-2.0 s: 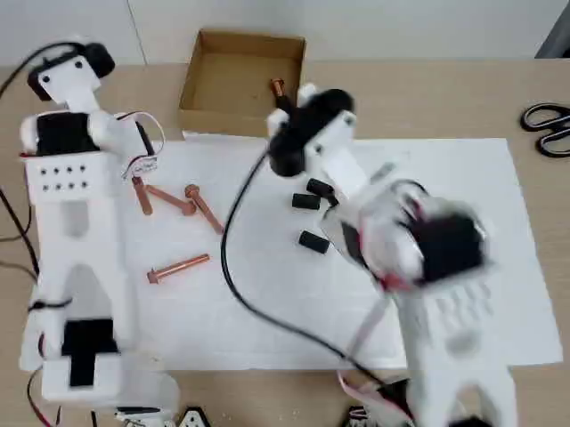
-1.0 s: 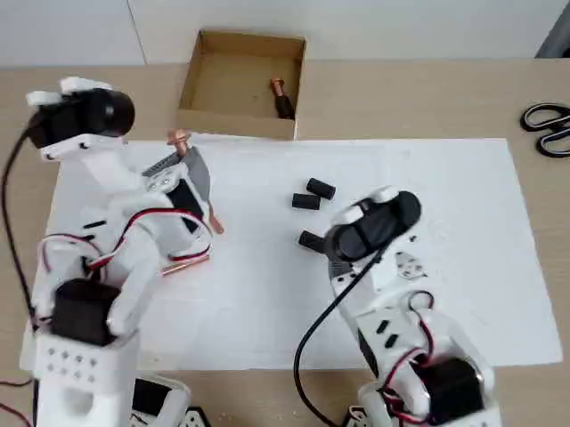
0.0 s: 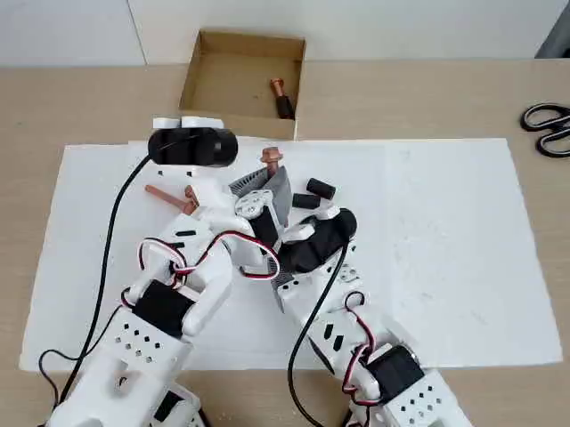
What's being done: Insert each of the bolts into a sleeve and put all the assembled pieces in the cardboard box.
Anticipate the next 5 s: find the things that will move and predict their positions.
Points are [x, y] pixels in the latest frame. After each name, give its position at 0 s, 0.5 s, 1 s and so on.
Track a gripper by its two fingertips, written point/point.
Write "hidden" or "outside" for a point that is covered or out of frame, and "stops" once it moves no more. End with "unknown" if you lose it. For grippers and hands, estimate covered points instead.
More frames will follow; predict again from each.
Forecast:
copper bolt: [272, 168] [273, 180] [275, 189] [277, 197] [275, 208] [275, 226] [280, 239] hidden [330, 205] hidden hidden
black sleeve: hidden hidden hidden hidden hidden hidden hidden hidden [331, 216] [306, 132] [276, 47]
left gripper: [266, 170]/[281, 168] [266, 182]/[281, 181] [268, 191]/[283, 191] [270, 198]/[285, 198] [268, 211]/[284, 211] [268, 230]/[283, 231] [269, 240]/[300, 255] [242, 222]/[288, 228] [140, 230]/[191, 226] [117, 242]/[167, 237] [118, 250]/[167, 246]
right gripper: [274, 261]/[294, 250] [274, 261]/[294, 250] [274, 261]/[294, 250] [274, 261]/[294, 250] [274, 261]/[294, 250] [274, 261]/[294, 251] [274, 261]/[294, 250] [274, 261]/[293, 250] [310, 226]/[331, 219] [294, 134]/[316, 129] [264, 51]/[285, 45]

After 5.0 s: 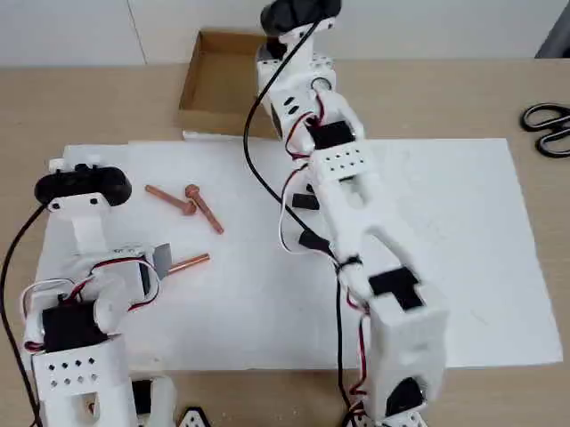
black sleeve: [276, 47] [261, 69] [266, 82] [245, 99] [244, 99] [253, 99] stops
right gripper: [264, 51]/[285, 45] [250, 71]/[270, 66] [256, 83]/[277, 78] [254, 52]/[281, 48] [281, 12]/[308, 9] [316, 29]/[346, 24] [319, 54]/[351, 47] [320, 167]/[352, 164] [308, 231]/[331, 215] [308, 247]/[326, 225] [309, 249]/[324, 227]

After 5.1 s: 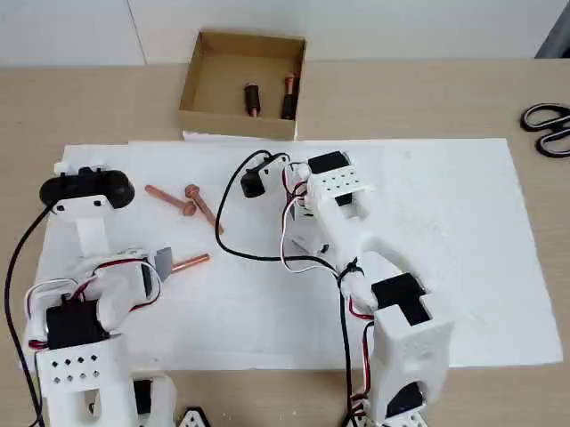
left gripper: [120, 253]/[169, 249] [120, 253]/[169, 249] [120, 253]/[169, 249] [120, 253]/[169, 249] [120, 253]/[169, 249] [120, 253]/[169, 249] [120, 251]/[170, 247] [129, 246]/[179, 241] [166, 240]/[216, 231] [175, 275]/[220, 260] [169, 286]/[205, 259]
right gripper: [309, 249]/[323, 228] [311, 246]/[321, 230] [321, 226]/[332, 213] [325, 231]/[336, 218] [330, 247]/[339, 232] [341, 252]/[351, 238] [342, 233]/[354, 220] [342, 218]/[356, 206] stops

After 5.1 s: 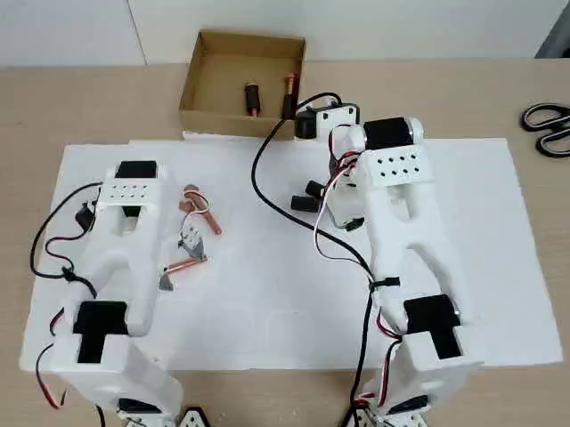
copper bolt: [176, 268] [176, 264] [174, 265] [169, 267] [164, 258] [170, 242] [175, 240] stops
copper bolt: [202, 209] [202, 209] [201, 210] [197, 216] [192, 222] [203, 219] [225, 213] stops
black sleeve: [305, 204] [305, 204] [304, 205] [300, 212] [297, 220] stops
black sleeve: [320, 190] [320, 190] [318, 192] [315, 200] [313, 208] stops
white paper sheet: [252, 254] [252, 254] [251, 256] [246, 261] [241, 266] stops
left gripper: [167, 288]/[202, 259] [169, 282]/[198, 252] [173, 278]/[195, 255] [175, 276]/[189, 263] [170, 272]/[180, 267] [166, 260]/[178, 259] [165, 255]/[178, 256] [164, 246]/[183, 250] [166, 234]/[186, 236] stops

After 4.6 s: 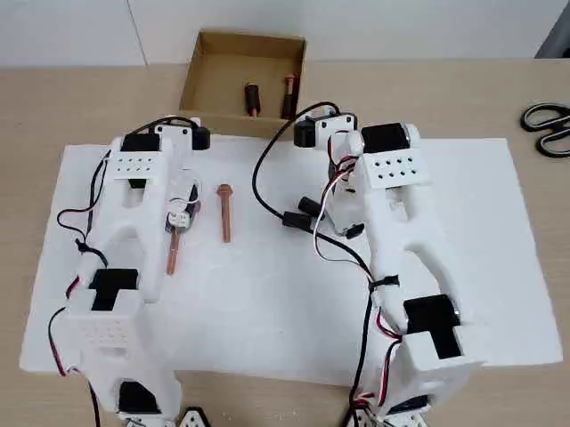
black sleeve: hidden hidden hidden hidden hidden [367, 206] [318, 208] [307, 218] [306, 231] [302, 239] [295, 239]
copper bolt: [175, 244] [175, 244] [176, 241] [170, 225] [138, 196] [134, 173] [158, 157] [192, 158] [228, 163] [254, 171] [267, 183]
left gripper: [168, 231]/[183, 232] [170, 234]/[183, 238] [171, 231]/[184, 234] [165, 211]/[180, 214] [131, 183]/[147, 183] [126, 172]/[144, 169] [150, 158]/[170, 151] [183, 158]/[203, 152] [219, 163]/[238, 158] [246, 170]/[264, 166] [258, 182]/[277, 180]
right gripper: [343, 228]/[357, 216] [343, 228]/[357, 216] [343, 228]/[357, 216] [344, 219]/[359, 208] [350, 190]/[369, 183] [358, 218]/[379, 210] [310, 221]/[329, 211] [299, 229]/[318, 220] [297, 238]/[317, 230] [293, 245]/[313, 237] [286, 248]/[304, 239]

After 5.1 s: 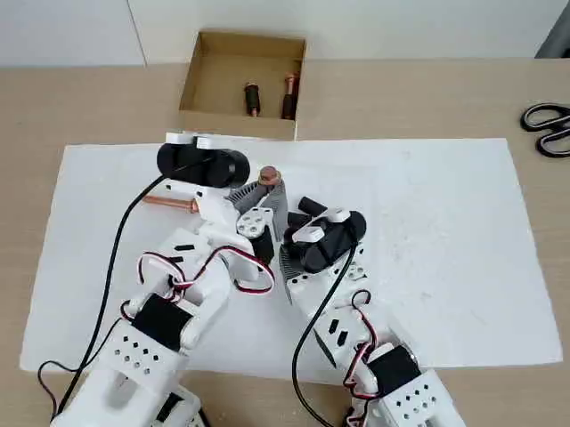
black sleeve: [293, 239] [289, 251] [289, 253] [289, 254] [289, 254] [289, 254] hidden hidden hidden hidden hidden
copper bolt: [270, 185] [272, 188] [275, 192] [275, 197] [277, 206] [280, 214] [283, 222] [286, 230] hidden hidden hidden
left gripper: [261, 184]/[280, 182] [264, 187]/[282, 185] [266, 191]/[285, 190] [266, 197]/[284, 196] [268, 206]/[286, 205] [271, 214]/[289, 215] [274, 223]/[291, 224] [277, 231]/[294, 234] [219, 230]/[247, 231] [162, 229]/[200, 228] [116, 228]/[163, 226]
right gripper: [284, 249]/[303, 239] [279, 258]/[299, 249] [279, 260]/[298, 250] [279, 261]/[298, 251] [279, 261]/[298, 251] [279, 261]/[299, 251] [280, 261]/[299, 251] [281, 261]/[300, 251] [302, 255]/[321, 246] [323, 249]/[343, 241] [339, 244]/[360, 238]

